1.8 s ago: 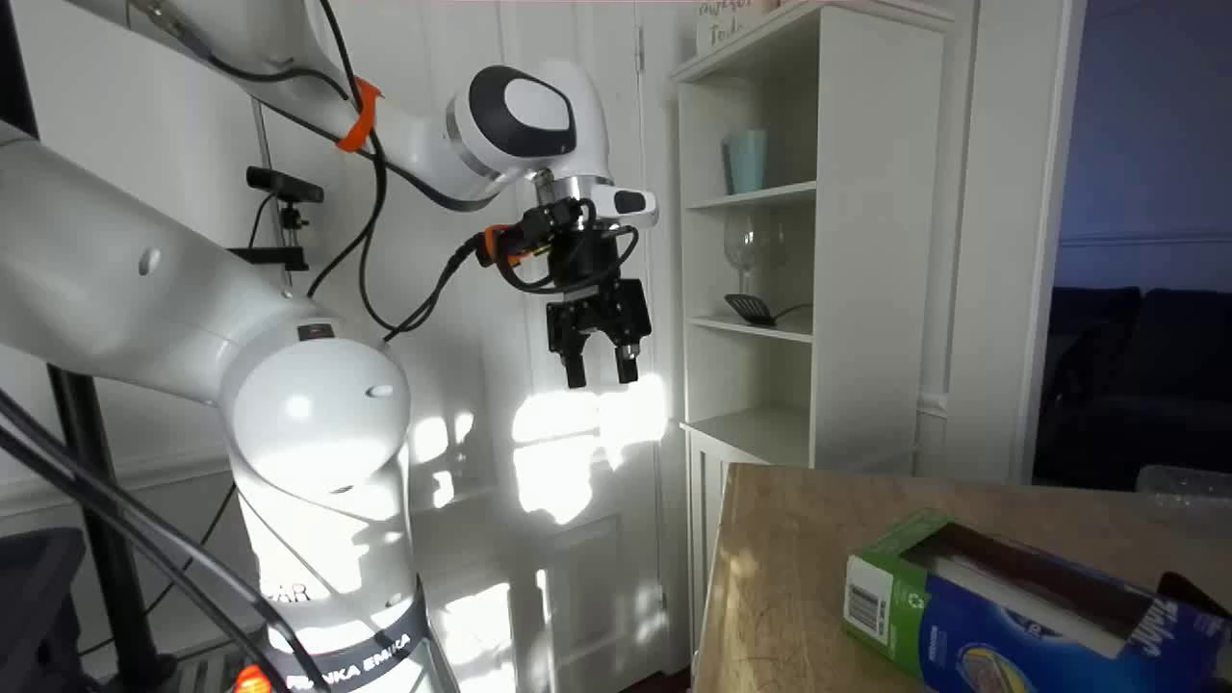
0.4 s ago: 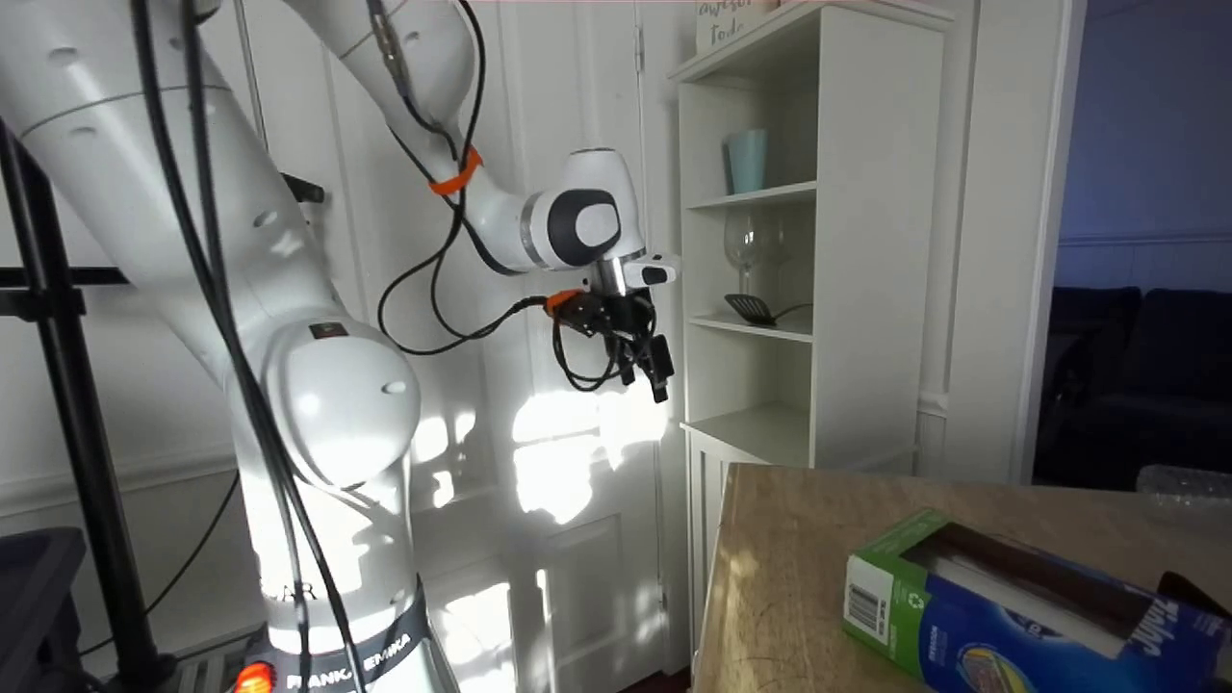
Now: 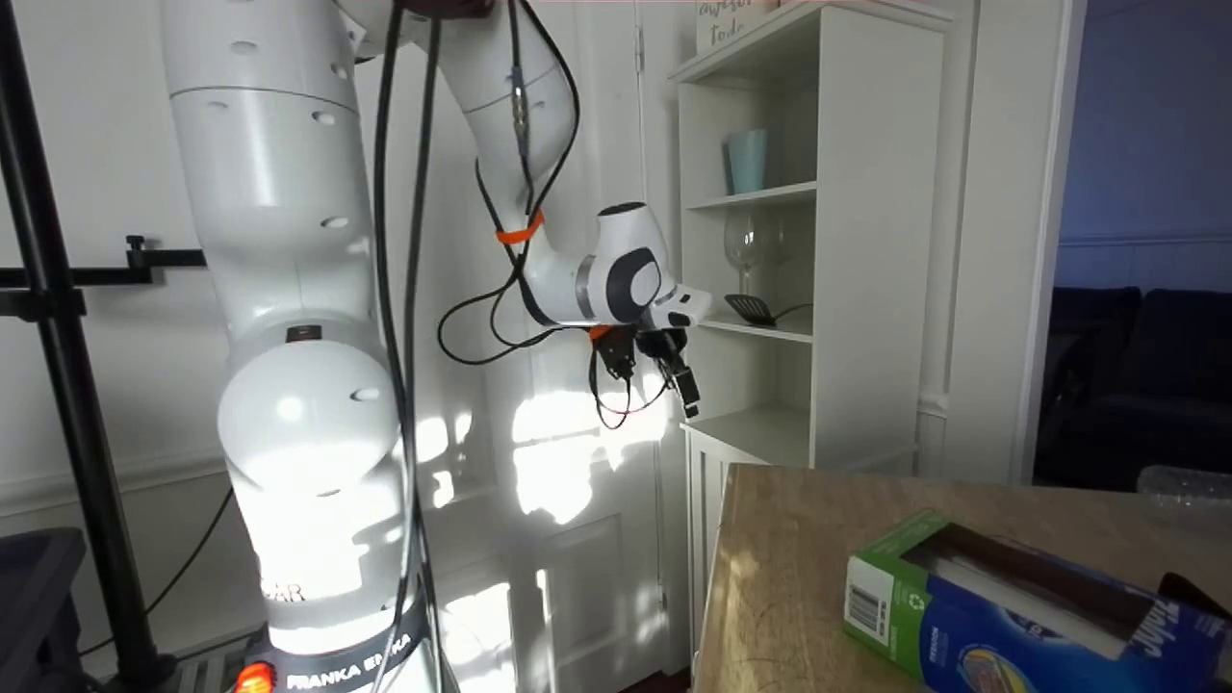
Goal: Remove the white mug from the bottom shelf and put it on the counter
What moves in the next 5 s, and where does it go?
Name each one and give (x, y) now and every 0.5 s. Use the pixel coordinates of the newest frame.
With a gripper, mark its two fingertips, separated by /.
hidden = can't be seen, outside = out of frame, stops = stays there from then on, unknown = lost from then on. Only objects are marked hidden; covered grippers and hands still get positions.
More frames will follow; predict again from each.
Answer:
gripper: (690, 413)/(672, 387) (765, 389)/(754, 362) (706, 425)/(706, 402) (697, 438)/(697, 415) (717, 445)/(715, 421) (750, 435)/(747, 406) (777, 434)/(773, 403) (797, 418)/(790, 388) (813, 423)/(804, 393) (824, 428)/(816, 397) (831, 440)/(826, 408)

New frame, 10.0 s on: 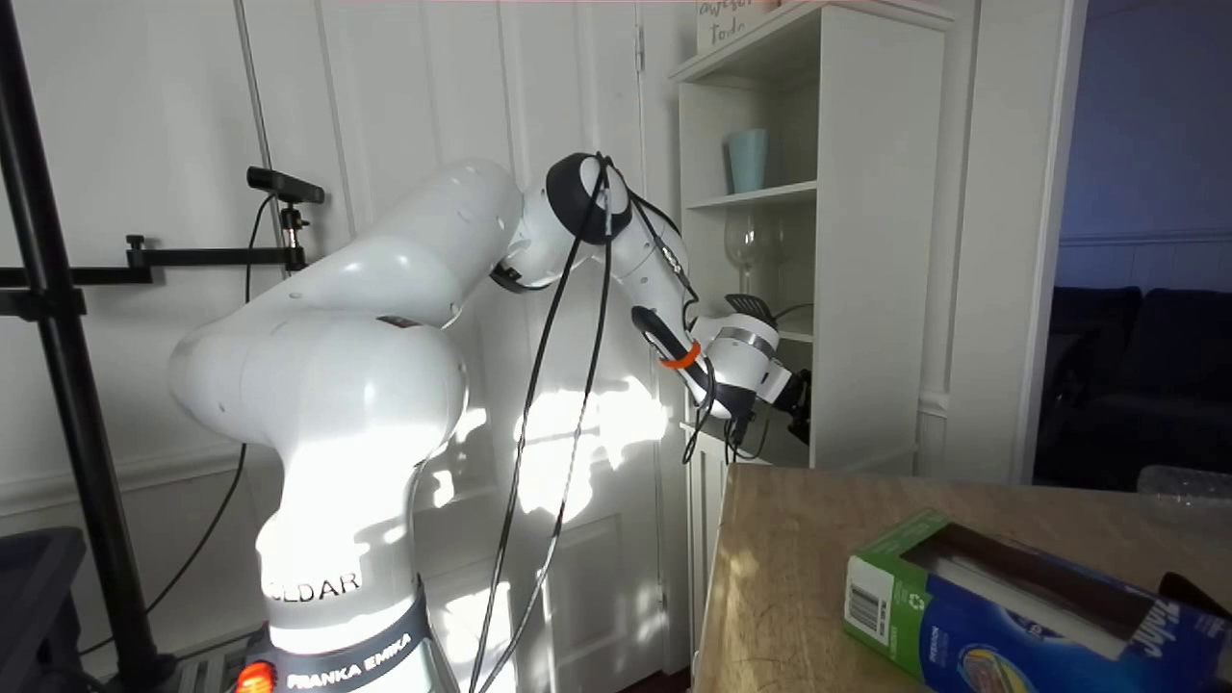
gripper: (835, 441)/(837, 406) (836, 441)/(837, 406) (837, 441)/(838, 405) (837, 441)/(838, 405) (829, 437)/(831, 404) (833, 436)/(837, 403) (838, 430)/(840, 398) (846, 428)/(848, 403) (849, 418)/(850, 411) (837, 420)/(837, 416) (831, 417)/(831, 413)

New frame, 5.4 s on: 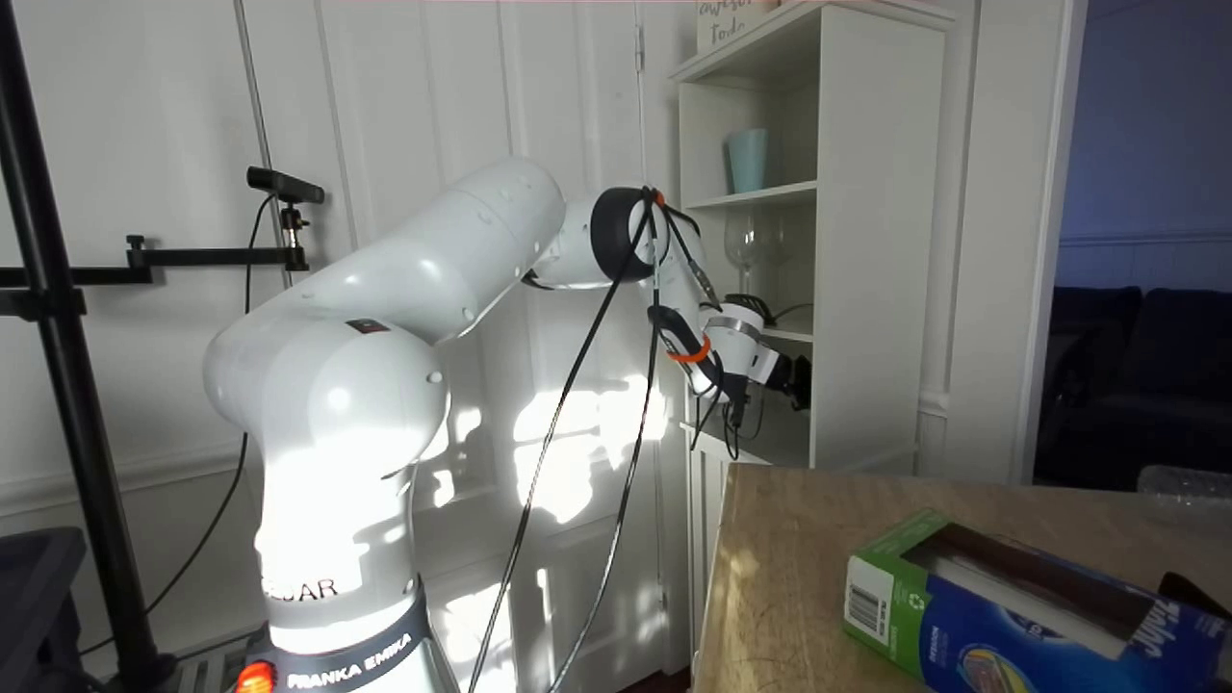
gripper: (833, 399)/(833, 395) (832, 414)/(832, 410) (832, 421)/(831, 417) (819, 418)/(818, 414) (806, 418)/(804, 414) (789, 409)/(787, 405) (775, 415)/(773, 411) (757, 422)/(755, 418) (742, 413)/(741, 408) (719, 405)/(717, 401) (724, 385)/(723, 380)

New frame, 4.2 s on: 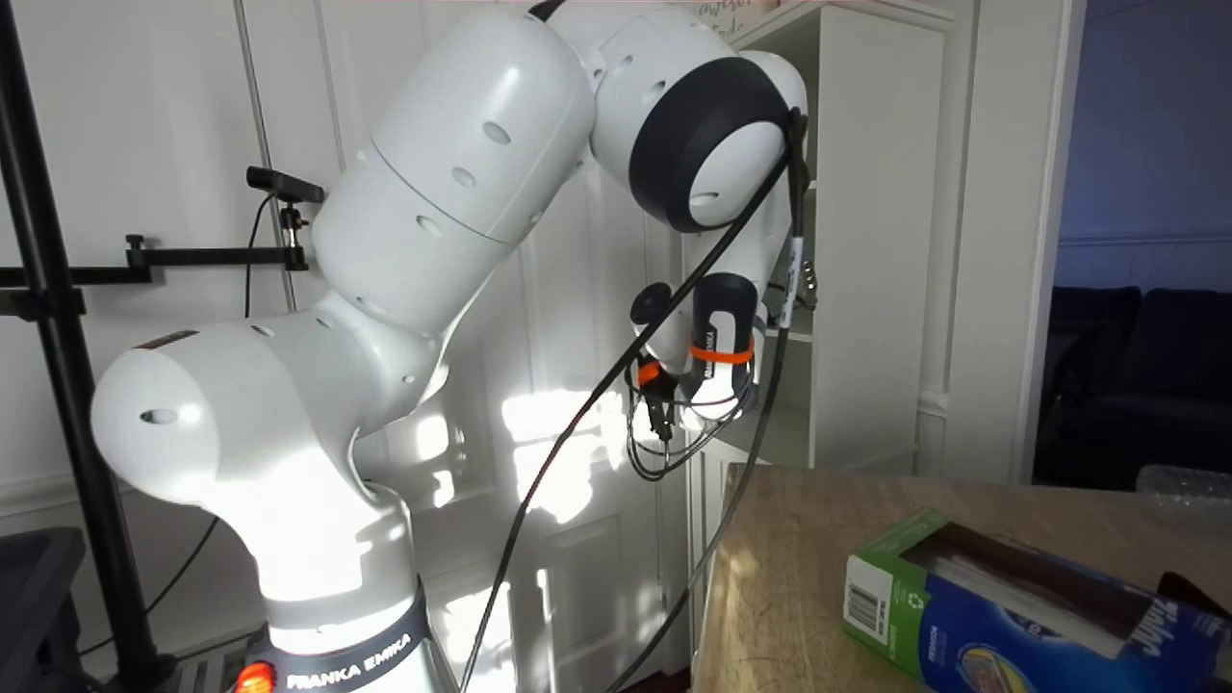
white mug: hidden hidden (726, 358) (740, 348) (773, 341) (836, 366) (884, 369) (902, 372) (905, 373) (905, 376) (915, 389)
gripper: (730, 415)/(728, 410) (720, 398)/(718, 393) (730, 380)/(728, 374) (751, 373)/(749, 367) (782, 367)/(781, 361) (846, 393)/(847, 385) (877, 391)/(879, 384) (885, 394)/(888, 387) (885, 394)/(889, 387) (885, 394)/(889, 387) (885, 409)/(889, 402)

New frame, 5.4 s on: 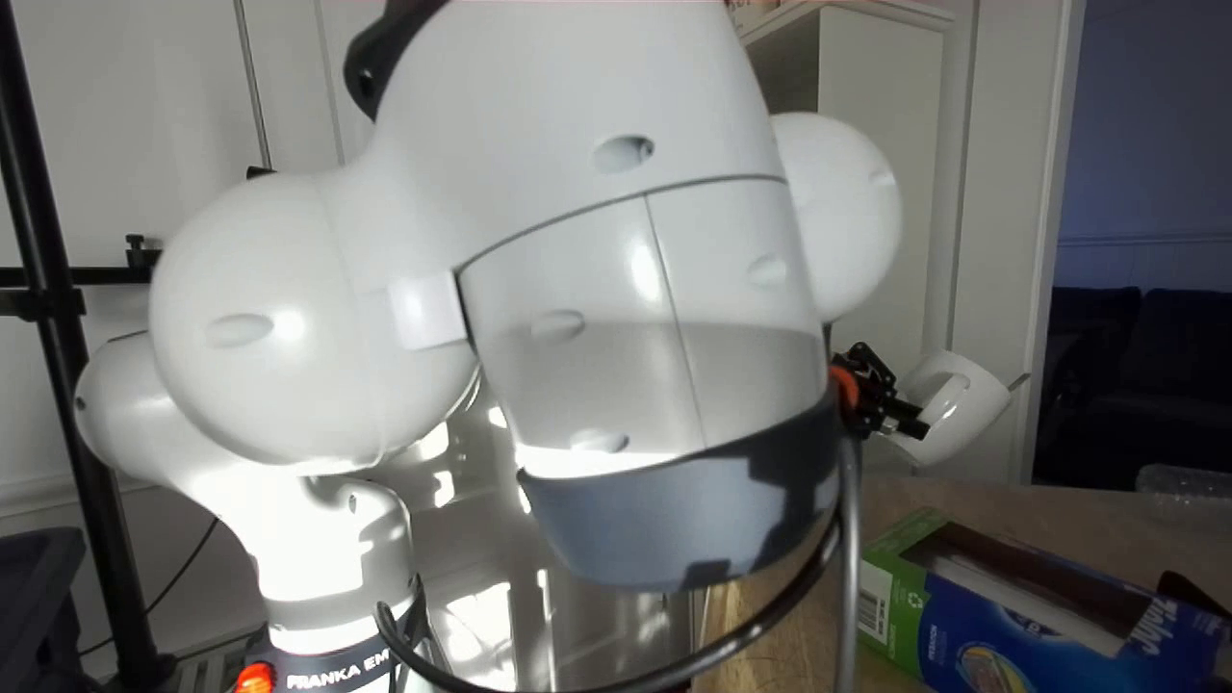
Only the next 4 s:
white mug: (947, 408) (936, 440) (928, 472) (919, 493) (918, 507) stops
gripper: (924, 430)/(927, 422) (914, 464)/(917, 457) (896, 495)/(900, 488) (885, 514)/(890, 508) (885, 516)/(891, 510) (879, 513)/(910, 480) (852, 482)/(899, 439) (844, 400)/(887, 374) (796, 312)/(832, 317)

